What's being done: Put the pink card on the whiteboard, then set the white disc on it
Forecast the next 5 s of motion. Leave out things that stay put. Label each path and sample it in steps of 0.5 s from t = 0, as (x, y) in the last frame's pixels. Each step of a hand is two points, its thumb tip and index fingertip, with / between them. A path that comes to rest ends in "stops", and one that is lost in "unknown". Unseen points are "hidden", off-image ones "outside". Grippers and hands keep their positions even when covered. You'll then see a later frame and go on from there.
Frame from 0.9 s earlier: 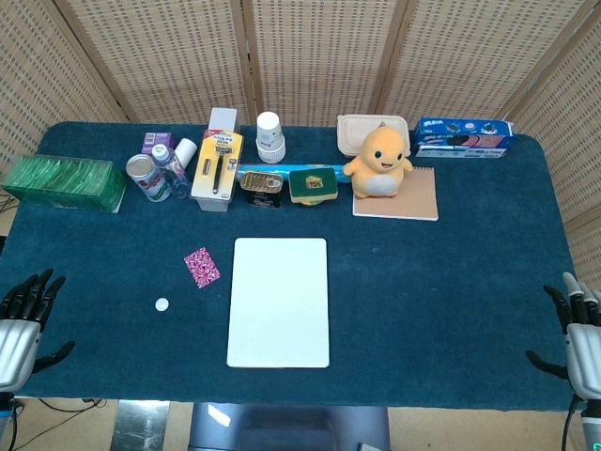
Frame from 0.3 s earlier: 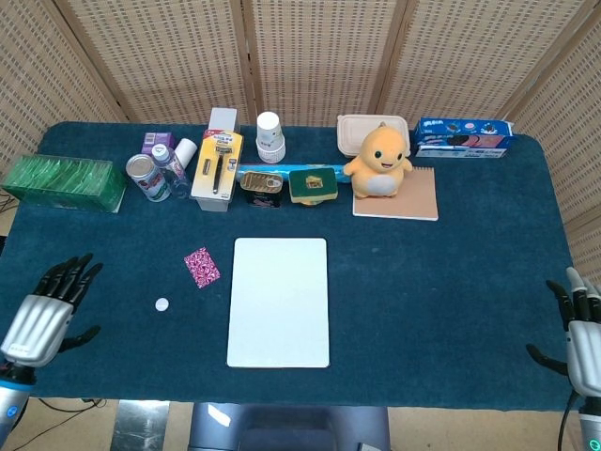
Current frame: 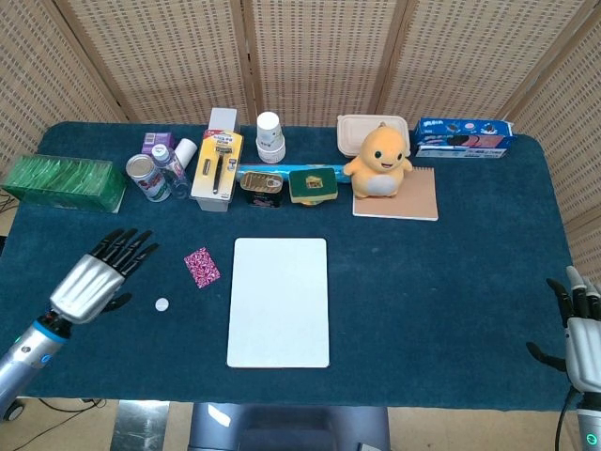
pink patterned card: (202, 268) (202, 268) (202, 268) (202, 268) (202, 268) (199, 269) (199, 268) (217, 273) (253, 289) (264, 292) (264, 292)
left robot hand: (131, 295)/(158, 245) (191, 284)/(220, 252) (195, 280)/(222, 251) (197, 279)/(220, 254) (198, 278)/(219, 257) (197, 279)/(216, 259) (196, 278)/(216, 257) (214, 282)/(235, 265) (248, 300)/(271, 292) (264, 303)/(299, 279) (230, 288)/(262, 256)
right robot hand: (527, 343)/(547, 279) (533, 343)/(557, 278) (535, 342)/(558, 278) (534, 343)/(557, 278) (534, 343)/(557, 278) (534, 342)/(557, 278) (533, 343)/(557, 278) (534, 343)/(557, 278) (535, 343)/(559, 278) stops

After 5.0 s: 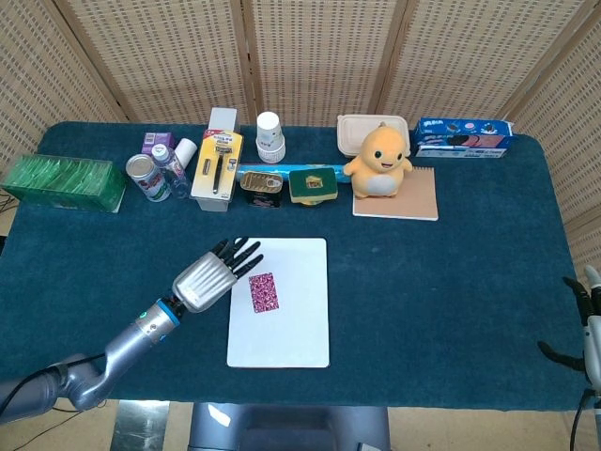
small white disc: hidden (161, 304) (161, 304) (163, 304) (170, 303) (198, 297) (239, 295) (249, 292) stops
left robot hand: (230, 288)/(262, 256) (155, 314)/(181, 272) (152, 320)/(170, 284) (159, 318)/(171, 289) (166, 315)/(177, 287) (191, 308)/(206, 281) (235, 303)/(245, 286) (245, 300)/(255, 283) (246, 298)/(270, 262) (195, 305)/(214, 253) (148, 312)/(159, 250)

